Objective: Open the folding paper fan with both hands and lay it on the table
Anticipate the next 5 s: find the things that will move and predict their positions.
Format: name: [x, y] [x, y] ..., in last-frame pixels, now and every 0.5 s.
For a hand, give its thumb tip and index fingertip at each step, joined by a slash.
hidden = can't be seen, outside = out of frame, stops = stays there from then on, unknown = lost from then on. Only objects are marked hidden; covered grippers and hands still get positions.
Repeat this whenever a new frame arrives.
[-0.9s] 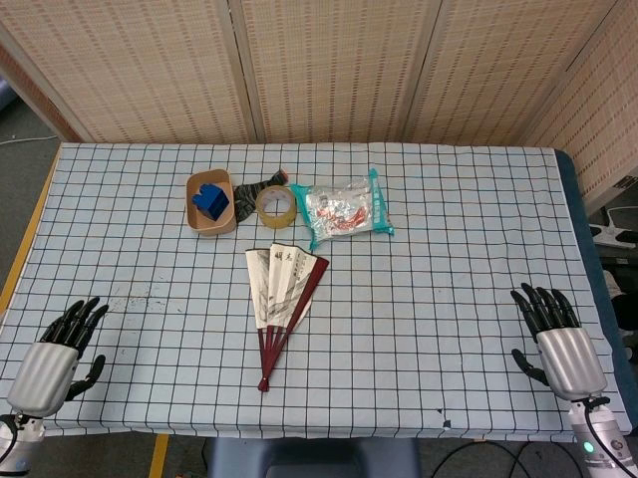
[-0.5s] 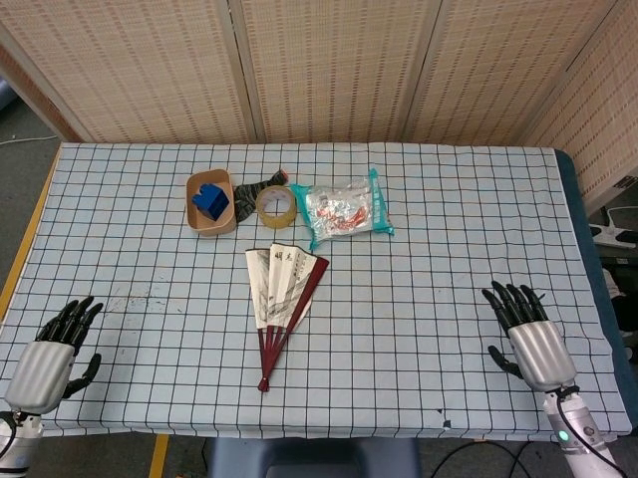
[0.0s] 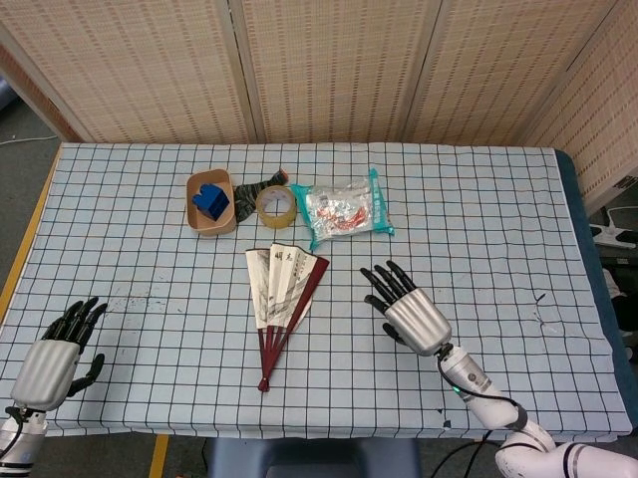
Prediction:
folding paper fan with dark red ribs: [281, 297] [281, 297] [283, 298] [283, 300] [265, 306] [238, 310] [225, 312] [219, 306] [234, 289] [254, 284] [263, 284]
left robot hand: [102, 356]/[106, 305] [102, 353]/[107, 303] [103, 352]/[108, 302] [103, 352]/[109, 302] [130, 352]/[136, 335] [188, 339]/[190, 302] [198, 333]/[202, 304] [198, 318]/[202, 286] [174, 308]/[177, 282] [162, 303]/[166, 292] [157, 303]/[160, 293]
right robot hand: [385, 326]/[366, 299] [321, 319]/[307, 299] [294, 317]/[285, 301] [291, 316]/[281, 299] [276, 314]/[271, 299] [250, 315]/[246, 301] [236, 318]/[233, 304] [242, 313]/[240, 300] [270, 294]/[268, 282] [302, 287]/[298, 275] [330, 296]/[324, 281]

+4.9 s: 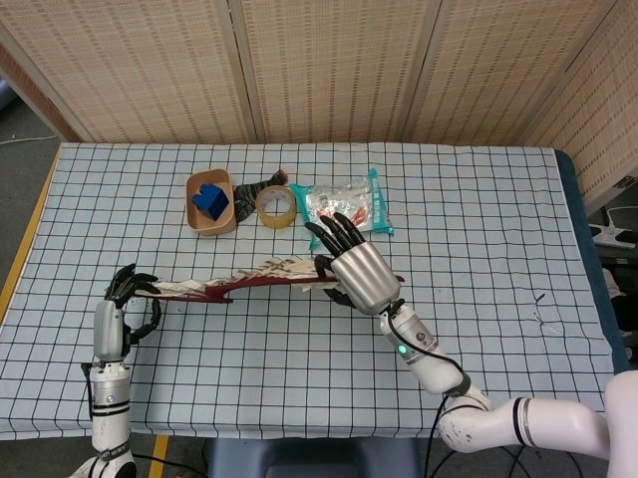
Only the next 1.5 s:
folding paper fan with dark red ribs: [263, 282] [262, 295] [272, 305] [279, 309]
left robot hand: [157, 301]/[159, 291] [157, 313]/[161, 302] [160, 334]/[161, 305] [151, 349]/[149, 305]
right robot hand: [326, 289]/[321, 276] [345, 323]/[334, 304] [360, 342]/[341, 321] [403, 355]/[375, 317]

